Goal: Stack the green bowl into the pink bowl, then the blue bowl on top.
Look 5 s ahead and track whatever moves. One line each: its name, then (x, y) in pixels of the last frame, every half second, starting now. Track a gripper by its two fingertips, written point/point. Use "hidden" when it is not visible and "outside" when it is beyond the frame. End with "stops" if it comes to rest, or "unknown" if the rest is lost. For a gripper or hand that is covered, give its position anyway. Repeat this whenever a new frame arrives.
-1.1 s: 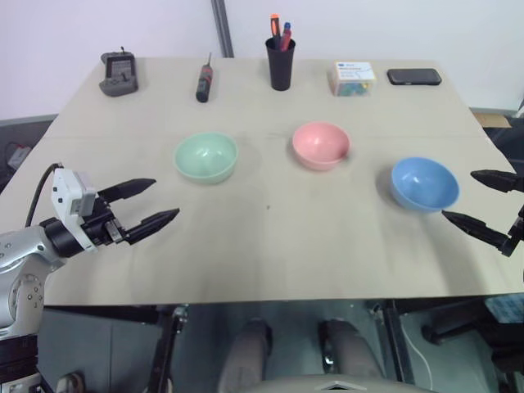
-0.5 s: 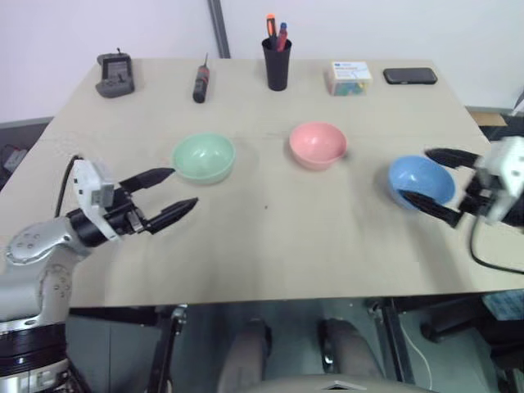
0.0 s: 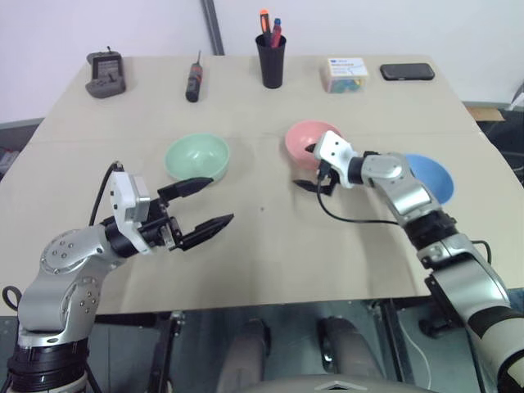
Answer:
pink bowl: (314, 145) (310, 149) (300, 161) (273, 194) stops
green bowl: (197, 159) (197, 159) (197, 159) (198, 159) (200, 158) (201, 156) (237, 155) (276, 193) (270, 191) stops
blue bowl: (419, 181) (419, 181) (419, 181) (419, 181) (419, 181) (419, 181) (419, 181) (418, 181) (416, 180) (415, 175) (323, 168)
left gripper: (214, 179)/(234, 215) (204, 176)/(228, 209) (194, 170)/(223, 199) (186, 167)/(215, 194) (178, 162)/(199, 188) (197, 171)/(205, 186) (243, 175)/(247, 187) (277, 180)/(277, 209) (250, 165)/(260, 201) (236, 171)/(249, 214) (218, 177)/(236, 215)
right gripper: (305, 148)/(292, 181) (300, 165)/(291, 183) (290, 184)/(286, 196) (276, 199)/(271, 232) (309, 155)/(294, 202) (338, 144)/(316, 188) (369, 147)/(343, 187) (394, 157)/(366, 192) (413, 172)/(386, 197) (399, 178)/(383, 191) (310, 182)/(302, 194)

